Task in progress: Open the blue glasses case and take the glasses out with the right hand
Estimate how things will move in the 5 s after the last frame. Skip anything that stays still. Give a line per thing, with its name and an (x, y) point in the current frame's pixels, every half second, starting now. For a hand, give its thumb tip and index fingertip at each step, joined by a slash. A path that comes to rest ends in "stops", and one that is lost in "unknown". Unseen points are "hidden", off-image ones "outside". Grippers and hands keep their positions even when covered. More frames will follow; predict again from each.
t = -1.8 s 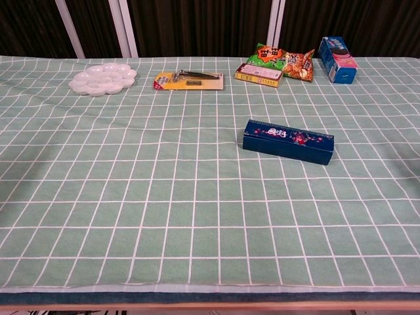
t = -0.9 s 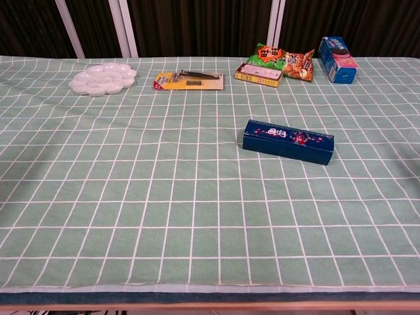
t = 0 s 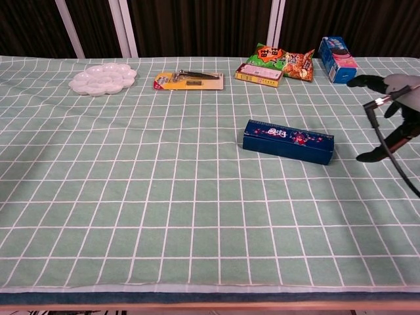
blue glasses case: (288, 142) (288, 142) (288, 142) (287, 141) (285, 140) (280, 141) stops
right robot hand: (357, 158)/(347, 84) (322, 154)/(316, 87) (317, 160)/(312, 96) (313, 154)/(309, 94) (303, 149)/(296, 102) (291, 145)/(282, 108) (281, 150)/(271, 108) (269, 156)/(258, 110) (259, 154)/(247, 113) (265, 153)/(249, 117) (265, 152)/(249, 119)

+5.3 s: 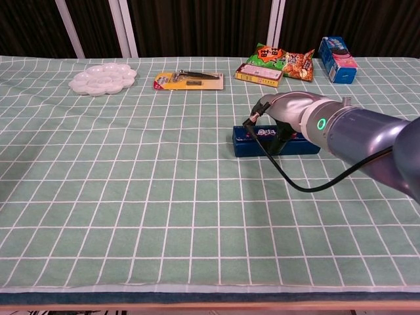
blue glasses case: (278, 141) (278, 142) (277, 137) (276, 135) (276, 136) (274, 137) (267, 143) (269, 155) (291, 163) (310, 163) (328, 163)
round wire-frame glasses: hidden hidden hidden hidden hidden hidden hidden hidden (301, 152) (314, 149) (325, 148)
right robot hand: (266, 152)/(251, 120) (270, 146)/(255, 123) (260, 129)/(246, 108) (254, 121)/(238, 96) (265, 142)/(247, 110) (272, 168)/(255, 135) (271, 180)/(256, 147) (302, 186)/(287, 154) (346, 183)/(329, 156) (363, 174)/(348, 151) (372, 165)/(360, 146)

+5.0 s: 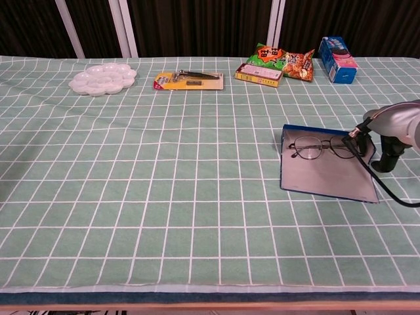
right robot hand: (372, 165)/(360, 146) (368, 159)/(355, 138) (356, 150)/(343, 114) (341, 132)/(331, 106) (330, 125)/(325, 110) (326, 126)/(323, 117) (324, 130)/(321, 123) (321, 133)/(319, 128) (322, 133)/(320, 129) (324, 135)/(322, 130) (323, 136)/(321, 131)

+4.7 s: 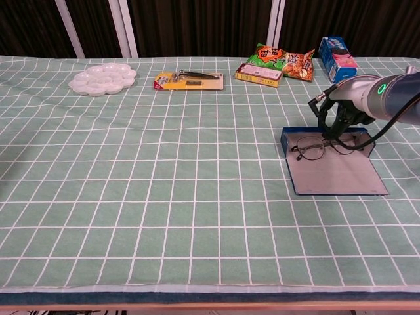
blue glasses case: (333, 161) (333, 162) (333, 163) (333, 163) (326, 158) (312, 151) (297, 145) (281, 140) (271, 136) (266, 131) (268, 127)
round wire-frame glasses: (327, 146) (326, 147) (326, 148) (328, 147) (322, 141) (308, 134) (295, 129) (279, 125) (270, 122) (267, 117) (272, 119)
right robot hand: (323, 136)/(321, 131) (322, 137)/(320, 131) (321, 137)/(319, 131) (320, 136)/(319, 131) (316, 129)/(314, 123) (304, 124)/(300, 116) (291, 121)/(286, 111) (276, 118)/(272, 106) (267, 114)/(262, 101) (262, 108)/(259, 96) (264, 106)/(261, 93)

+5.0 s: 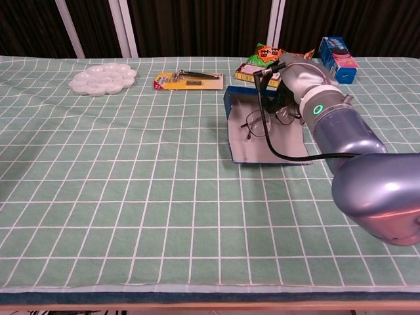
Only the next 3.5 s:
blue glasses case: (268, 127) (266, 130) (257, 131) (245, 131) (230, 136) (222, 142) stops
round wire-frame glasses: (272, 119) (289, 162) (295, 169) (299, 173) stops
right robot hand: (264, 106)/(261, 93) (262, 109)/(258, 97) (250, 108)/(246, 96) (235, 107)/(232, 95) (218, 116)/(219, 78) (216, 122)/(219, 55) (280, 117)/(275, 40) (360, 116)/(348, 30)

